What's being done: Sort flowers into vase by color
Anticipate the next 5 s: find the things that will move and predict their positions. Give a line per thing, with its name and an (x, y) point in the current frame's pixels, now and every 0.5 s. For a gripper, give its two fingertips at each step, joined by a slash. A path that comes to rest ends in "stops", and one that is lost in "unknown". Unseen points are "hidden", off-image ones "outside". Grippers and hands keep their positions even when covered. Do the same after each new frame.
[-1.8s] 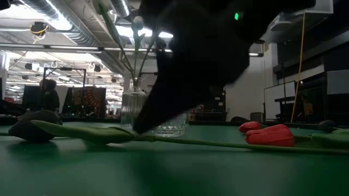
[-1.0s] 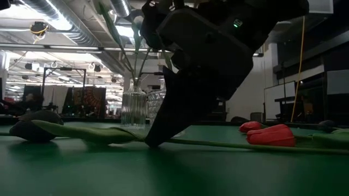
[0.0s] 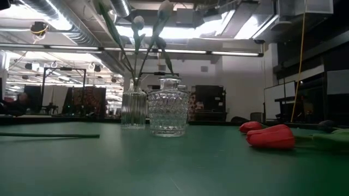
dark purple tulip: hidden hidden (198, 18) (184, 28) (179, 37) (180, 50) (181, 64) (179, 73) (180, 76) (181, 79) (181, 79)
robot's left gripper: outside outside outside (67, 5)/outside (71, 9)/outside stops
robot's right gripper: outside outside (195, 11)/(195, 11) (183, 26)/(183, 27) (179, 38)/(179, 38) (178, 48)/(178, 48) (180, 57)/(181, 59) (178, 52)/(180, 57) (191, 52)/(188, 57) (220, 15)/(217, 19) (262, 22)/(261, 25)

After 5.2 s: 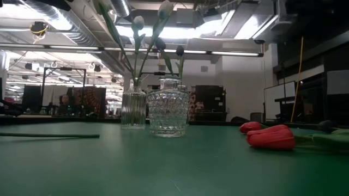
robot's right gripper: (284, 35)/(285, 37) (323, 56)/(324, 57) outside outside outside outside outside outside outside outside outside

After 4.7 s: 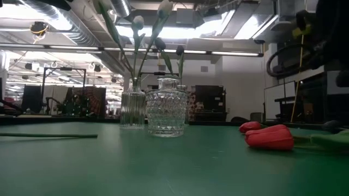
dark purple tulip: (340, 128) (340, 128) (340, 129) (339, 130) (339, 130) (339, 130) (339, 130) (326, 130) (293, 130) (279, 130) (278, 129)
red tulip: (260, 128) (260, 128) (260, 128) (260, 128) (260, 128) (260, 128) (260, 128) (258, 128) (254, 128) stops
robot's right gripper: outside outside outside (318, 114)/(318, 114) (318, 123)/(335, 117) (306, 134)/(331, 127) (338, 113)/outside outside (315, 130)/(315, 130) (264, 108)/(264, 108) (284, 112)/(289, 111)

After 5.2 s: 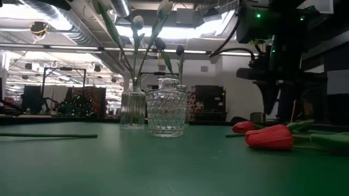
dark purple tulip: (278, 129) (278, 129) (278, 129) (272, 129) (264, 125) (235, 85) (203, 60) (180, 34) (176, 28) (185, 40) (187, 48)
red tulip: (251, 128) (251, 128) (251, 128) (246, 128) (230, 128) (226, 128) stops
robot's left gripper: (71, 9)/(74, 1) (71, 9)/(73, 1) (71, 9)/(73, 1) (71, 9)/(73, 2) (71, 9)/(73, 2) (71, 9)/(73, 2) (71, 9)/(73, 1) (71, 9)/(73, 1) (71, 9)/(74, 1) (76, 15)/(81, 9) (79, 19)/(85, 15)
robot's right gripper: (271, 112)/(282, 112) (265, 111)/(286, 112) (264, 126)/(286, 126) (272, 132)/(279, 132) (267, 125)/(267, 125) (240, 92)/(240, 92) (215, 62)/(215, 62) (174, 27)/(174, 27) (175, 19)/(175, 19) (182, 38)/(182, 38) (188, 37)/(188, 37)

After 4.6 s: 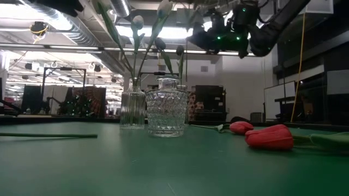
dark purple tulip: (181, 79) (181, 79) (181, 79) (181, 79) (181, 79) (180, 79) (180, 79) (180, 79) (179, 79) (179, 79) (170, 79)
dark purple tulip: (187, 42) (187, 50) (186, 57) (186, 64) (184, 71) (183, 75) (183, 77) (184, 78) (184, 79) (184, 79) (173, 79)
robot's right gripper: (186, 37)/(186, 37) (187, 39)/(187, 39) (186, 52)/(186, 52) (183, 60)/(186, 62) (181, 57)/(186, 60) (198, 52)/(200, 55) (230, 76)/(225, 74) (226, 90)/(225, 89) (217, 105)/(221, 104) (218, 123)/(223, 121) (221, 130)/(221, 130)

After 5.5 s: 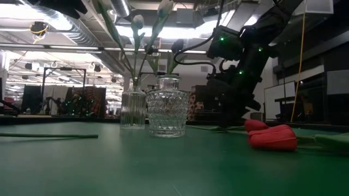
red tulip: (232, 128) (243, 104) (231, 45) (219, 9) hidden hidden hidden hidden hidden hidden hidden
robot's left gripper: (80, 18)/(87, 14) (80, 18)/(86, 14) (81, 10)/(88, 3) outside outside outside outside outside outside outside outside
robot's right gripper: (230, 134)/(231, 134) (237, 109)/(237, 109) (228, 44)/(228, 44) outside outside outside outside outside outside outside outside

